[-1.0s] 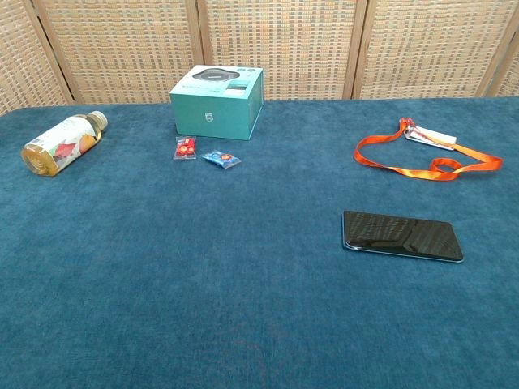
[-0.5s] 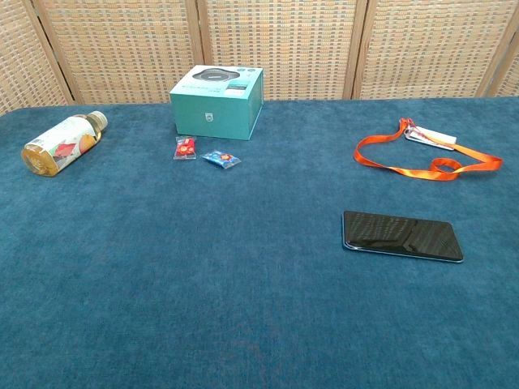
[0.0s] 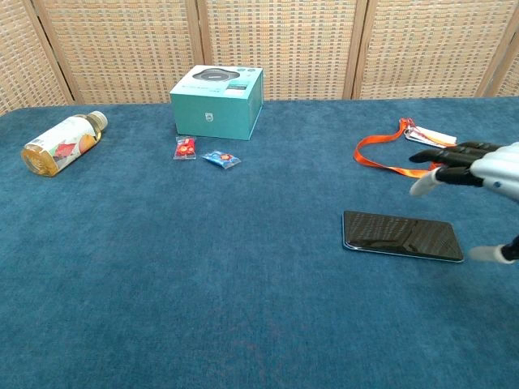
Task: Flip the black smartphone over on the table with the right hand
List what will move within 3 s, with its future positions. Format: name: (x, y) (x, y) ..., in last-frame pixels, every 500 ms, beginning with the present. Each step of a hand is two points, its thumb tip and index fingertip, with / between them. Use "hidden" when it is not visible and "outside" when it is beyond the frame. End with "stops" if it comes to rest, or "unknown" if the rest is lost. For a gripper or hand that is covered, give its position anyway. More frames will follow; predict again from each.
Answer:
black smartphone: (401, 237) (401, 237) (401, 233) (400, 217) (395, 190) (382, 190) (383, 191)
right robot hand: (472, 254)/(414, 192) (415, 259)/(364, 211) (409, 258)/(364, 217) (407, 236)/(371, 211) (410, 182)/(389, 177) (396, 166)/(379, 156) (399, 159)/(362, 104)

